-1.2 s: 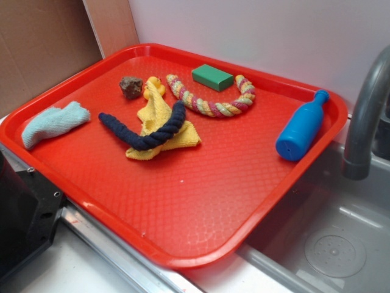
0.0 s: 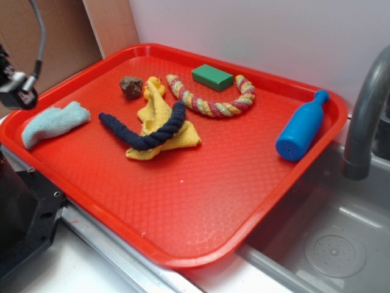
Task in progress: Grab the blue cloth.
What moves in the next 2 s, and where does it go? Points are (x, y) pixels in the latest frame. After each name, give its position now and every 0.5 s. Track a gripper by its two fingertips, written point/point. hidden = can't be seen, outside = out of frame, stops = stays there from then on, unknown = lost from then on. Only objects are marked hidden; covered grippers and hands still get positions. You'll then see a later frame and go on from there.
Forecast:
light blue cloth: (54, 123) (54, 122) (56, 120) (56, 118) (67, 84)
robot's right gripper: outside/(27, 104) (25, 122)/(55, 128) (33, 134)/(61, 142) (40, 132)/(57, 138) (46, 105)/(54, 109)

